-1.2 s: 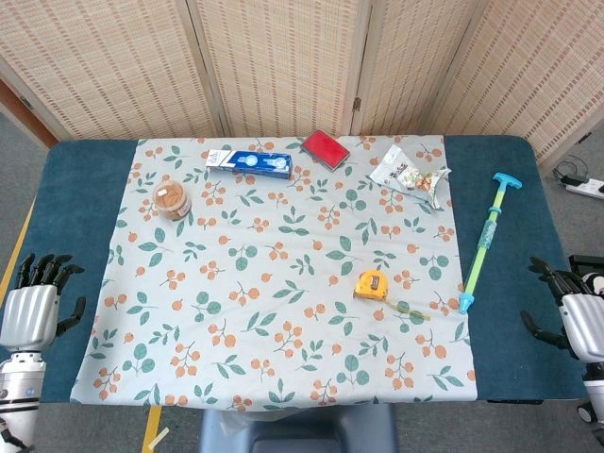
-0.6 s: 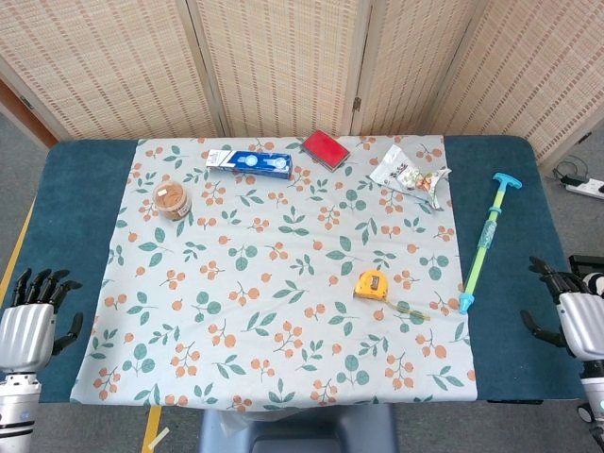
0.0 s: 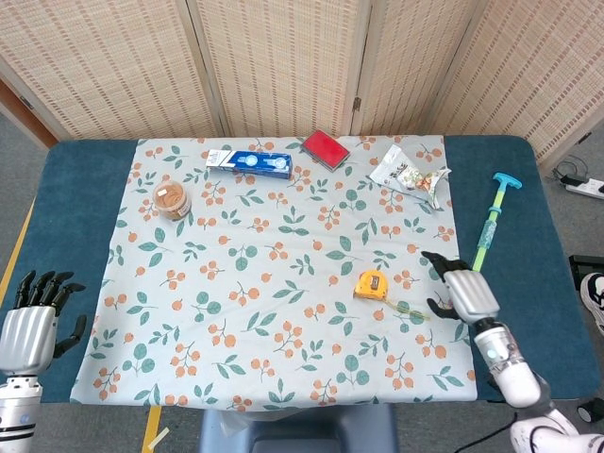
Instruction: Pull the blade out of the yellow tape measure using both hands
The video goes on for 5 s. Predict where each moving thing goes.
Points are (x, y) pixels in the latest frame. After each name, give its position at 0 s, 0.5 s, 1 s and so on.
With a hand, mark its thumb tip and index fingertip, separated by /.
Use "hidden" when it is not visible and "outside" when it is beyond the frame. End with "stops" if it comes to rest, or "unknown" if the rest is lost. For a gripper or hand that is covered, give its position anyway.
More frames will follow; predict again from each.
yellow tape measure: (371, 285) (371, 285) (370, 284) (357, 272) (326, 255) (294, 246) (279, 250) (275, 252) (278, 253) stops
left robot hand: (83, 316)/(85, 288) (84, 317)/(86, 291) (85, 316)/(87, 290) (121, 290)/(125, 262) (187, 267)/(193, 226) (246, 261)/(253, 205) (266, 266)/(276, 212) (272, 267)/(283, 213) (267, 263)/(275, 209) (265, 261)/(271, 209) (261, 256)/(266, 217)
right robot hand: (428, 300)/(423, 253) (374, 307)/(365, 255) (370, 301)/(364, 262) (355, 287)/(352, 255) (323, 271)/(321, 237) (291, 262)/(290, 228) (277, 266)/(275, 231) (274, 270)/(272, 231) (275, 270)/(271, 236) stops

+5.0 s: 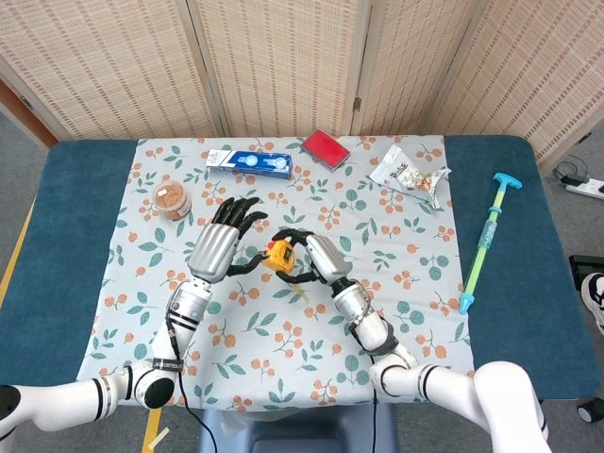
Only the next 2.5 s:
yellow tape measure: (279, 256) (281, 255) (288, 254) (302, 255) (352, 267) (397, 278)
left robot hand: (261, 256)/(266, 216) (258, 253)/(261, 235) (245, 243)/(252, 236) (225, 231)/(238, 229) (186, 211)/(203, 210) (156, 198)/(176, 199)
right robot hand: (277, 273)/(273, 239) (279, 272)/(275, 238) (286, 270)/(282, 236) (300, 271)/(296, 238) (352, 282)/(345, 250) (397, 295)/(389, 261)

